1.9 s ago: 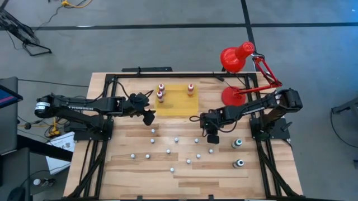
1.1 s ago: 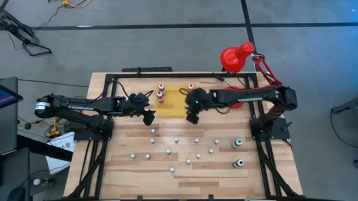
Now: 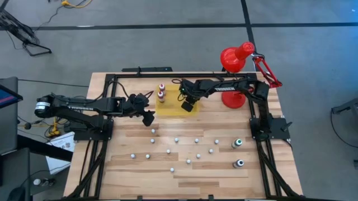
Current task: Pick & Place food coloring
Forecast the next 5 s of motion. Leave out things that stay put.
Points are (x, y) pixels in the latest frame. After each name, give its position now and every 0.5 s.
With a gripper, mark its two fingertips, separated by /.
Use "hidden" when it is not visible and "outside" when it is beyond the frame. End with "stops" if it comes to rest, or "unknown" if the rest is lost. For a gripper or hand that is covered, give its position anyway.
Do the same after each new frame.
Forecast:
robot's right gripper: (189, 100)/(190, 98) (188, 101)/(190, 97) (193, 100)/(196, 93) (207, 106)/(210, 100) (226, 136)/(231, 129) (234, 142)/(239, 134) (238, 146)/(243, 139) (241, 146)/(242, 143) (240, 145)/(242, 142) (236, 145)/(239, 139) (235, 144)/(237, 141)

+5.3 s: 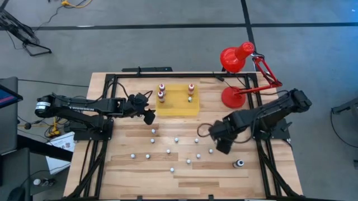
large green dye bottle: hidden (197, 112) (188, 99) hidden hidden hidden hidden hidden hidden (182, 89) (182, 89)
robot's right gripper: (225, 141)/(227, 138) (202, 112)/(203, 109) (193, 99)/(195, 96) (185, 92)/(186, 89) (184, 91)/(185, 87) (185, 92)/(185, 88) (185, 91)/(185, 88) (185, 91)/(185, 88) (183, 92)/(183, 85) (190, 86)/(190, 80) (195, 99)/(197, 94)

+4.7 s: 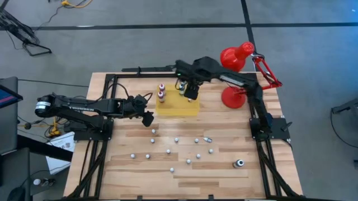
large dark blue dye bottle: (238, 164) (238, 164) hidden hidden hidden hidden hidden hidden (210, 147) (195, 123) (191, 105)
small blue dye vial: (211, 151) (211, 151) (211, 151) (211, 151) (211, 151) (211, 151) (211, 151) (211, 151) hidden (203, 145) (203, 145)
robot's right gripper: (192, 85)/(194, 80) (199, 113)/(200, 108) (226, 141)/(226, 136) (237, 152)/(241, 148) (236, 159)/(242, 151) (234, 167)/(239, 159) (237, 169)/(242, 161) (239, 167)/(240, 163) (220, 153)/(221, 149) (199, 126)/(199, 122) (196, 105)/(198, 101)

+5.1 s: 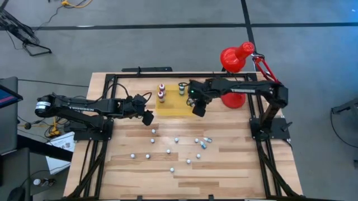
robot's right gripper: (198, 105)/(199, 101) (196, 107)/(197, 104) (197, 109)/(198, 104) (194, 108)/(196, 101) (206, 111)/(207, 105) (201, 131)/(201, 126) (199, 140)/(199, 132) (196, 144)/(195, 137) (196, 144)/(195, 139) stops

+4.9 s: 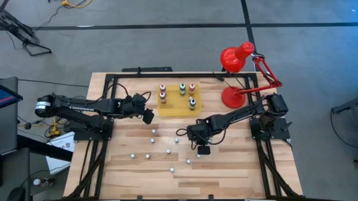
robot's left gripper: (146, 105)/(153, 110) (146, 105)/(153, 110) (146, 105)/(153, 110) (146, 105)/(153, 110) (146, 105)/(153, 111) (146, 105)/(153, 111) (146, 105)/(153, 111) (146, 105)/(153, 111) (150, 117)/(154, 123) (131, 144)/(137, 149) (129, 148)/(137, 152)
robot's right gripper: (197, 142)/(197, 140) (192, 125)/(191, 123) (195, 104)/(195, 102) (195, 107)/(195, 106) (193, 108)/(193, 106) (193, 110)/(193, 109) (192, 111)/(193, 108) (193, 111)/(194, 106) (198, 104)/(199, 100) (210, 103)/(211, 98) (216, 107)/(217, 102)

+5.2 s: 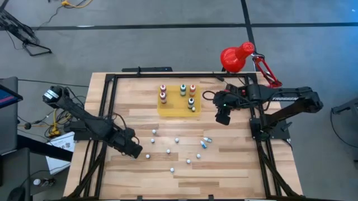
robot's left gripper: (128, 151)/(136, 155) (128, 155)/(136, 160) (131, 154)/(136, 158) (133, 156)/(134, 157) (138, 141)/(139, 143) (153, 114)/(155, 115) (164, 109)/(165, 111) stops

